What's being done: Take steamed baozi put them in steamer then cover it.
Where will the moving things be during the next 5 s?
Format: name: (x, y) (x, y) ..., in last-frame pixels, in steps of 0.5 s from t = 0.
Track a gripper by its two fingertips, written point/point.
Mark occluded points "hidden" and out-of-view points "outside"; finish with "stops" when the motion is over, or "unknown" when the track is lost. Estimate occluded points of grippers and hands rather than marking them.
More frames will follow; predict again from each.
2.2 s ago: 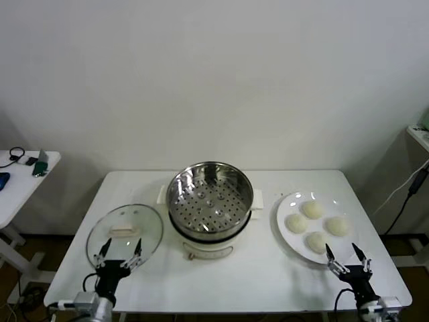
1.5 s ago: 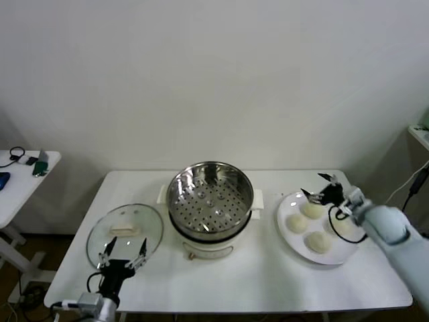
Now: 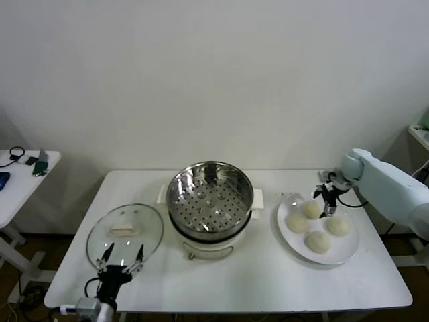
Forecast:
white baozi: (312, 209) (310, 204) (281, 173) (239, 171) (220, 183) (216, 183) (211, 183) stops
white baozi: (296, 223) (296, 223) (296, 223) (296, 223) (296, 223) (296, 223) (296, 223) (296, 223) (296, 223) (296, 219) (296, 211)
robot's left gripper: (114, 240)/(142, 241) (113, 240)/(141, 241) (110, 236)/(139, 238) (105, 235)/(134, 236) (105, 235)/(134, 236) (104, 235)/(133, 236) (106, 235)/(135, 236) (108, 233)/(137, 233) (107, 234)/(136, 235) stops
robot's right gripper: (317, 202)/(322, 221) (313, 201)/(317, 214) (274, 150)/(283, 165) (223, 173)/(240, 182) (210, 181)/(226, 187) (203, 178)/(223, 186) (230, 149)/(248, 166) (295, 176)/(304, 199) (303, 208)/(310, 230) (299, 213)/(304, 234) (299, 215)/(302, 231)

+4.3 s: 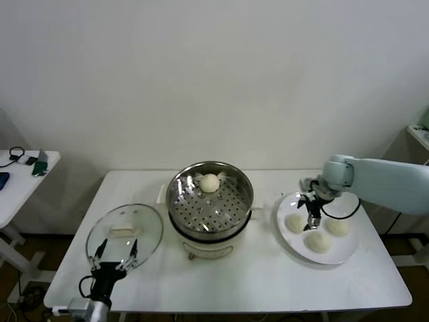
white baozi: (296, 223) (296, 214) (295, 205) (295, 197) (244, 183) (202, 177) (194, 198) stops
robot's right gripper: (300, 212)/(306, 234) (298, 214)/(302, 232) (300, 214)/(302, 226) (295, 182)/(298, 194) (241, 145)/(245, 159) (201, 179)/(205, 192) (195, 194)/(199, 206) (197, 182)/(204, 205) (271, 174)/(280, 198) (325, 216)/(335, 241) (323, 229)/(331, 254)

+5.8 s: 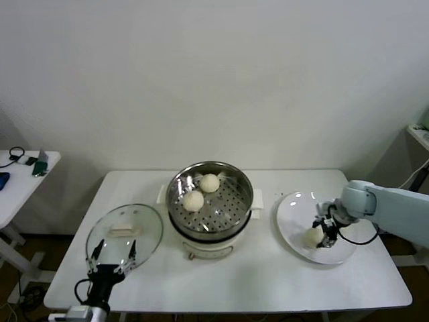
white baozi: (314, 237) (279, 181) (242, 193) (212, 216) (208, 219) stops
white baozi: (338, 226) (338, 226) (338, 226) (338, 226) (338, 226) (338, 226) (338, 226) (338, 226) (336, 225) (328, 201) (276, 161)
robot's left gripper: (104, 236)/(134, 237) (104, 236)/(135, 237) (101, 237)/(132, 237) (99, 237)/(130, 237) (99, 237)/(130, 237) (99, 233)/(131, 233) (97, 237)/(129, 237) (94, 241)/(127, 240) (94, 241)/(126, 240) (95, 237)/(127, 237) (100, 233)/(131, 233)
robot's right gripper: (314, 229)/(319, 248) (273, 168)/(287, 185) (214, 190)/(235, 197) (203, 218)/(224, 222) (209, 201)/(235, 208) (300, 164)/(320, 183) (342, 199)/(354, 222) (341, 214)/(349, 237) (339, 219)/(345, 238) (330, 197)/(336, 214) (274, 148)/(280, 167)

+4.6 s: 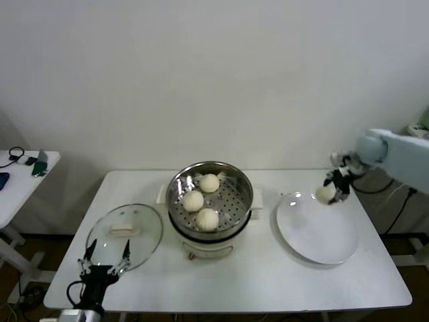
white baozi: (326, 195) (263, 153) (240, 181) (228, 200) stops
robot's left gripper: (96, 236)/(128, 236) (99, 232)/(131, 233) (96, 231)/(128, 231) (96, 231)/(128, 231) (96, 230)/(128, 230) (96, 222)/(128, 223) (97, 212)/(130, 215) (100, 210)/(132, 217) (102, 219)/(123, 233) (116, 224)/(124, 239) (117, 214)/(122, 229)
robot's right gripper: (324, 185)/(329, 202) (260, 149)/(266, 168) (229, 179)/(237, 198) (228, 193)/(236, 211) (225, 186)/(233, 209) (220, 137)/(214, 160) (272, 127)/(253, 143) (309, 183)/(286, 191) (324, 238)/(298, 242) (322, 259)/(296, 260) (323, 271)/(296, 271)

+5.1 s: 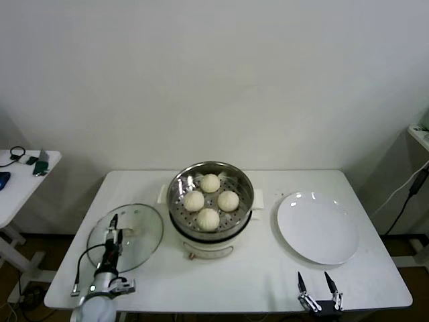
glass lid with white handle: (125, 237) (125, 237) (121, 233) (117, 219) (118, 194) (160, 191) (202, 187) (211, 195) stops
robot's left gripper: (117, 212)/(122, 227) (117, 212)/(120, 222) (118, 214)/(119, 215) (109, 202)/(110, 204) (101, 169)/(102, 171) (147, 163)/(148, 164) (192, 162)/(192, 164) (206, 168)/(206, 170) (206, 173)/(206, 175) (207, 173)/(207, 176) (205, 170)/(210, 185)
robot's right gripper: (323, 272)/(296, 273) (321, 277)/(294, 278) (323, 278)/(296, 278) (328, 277)/(300, 276) (326, 274)/(298, 273) (325, 271)/(298, 270) (331, 274)/(303, 272) (336, 274)/(308, 272) stops

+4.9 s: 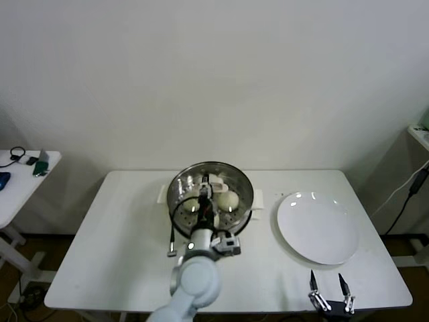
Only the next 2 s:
robot's left gripper: (207, 170)/(211, 182) (184, 175)/(199, 195) (137, 201)/(164, 212) (118, 231)/(148, 234) (114, 241)/(143, 241)
robot's right gripper: (337, 274)/(309, 271) (336, 263)/(308, 260) (329, 256)/(302, 255) stops

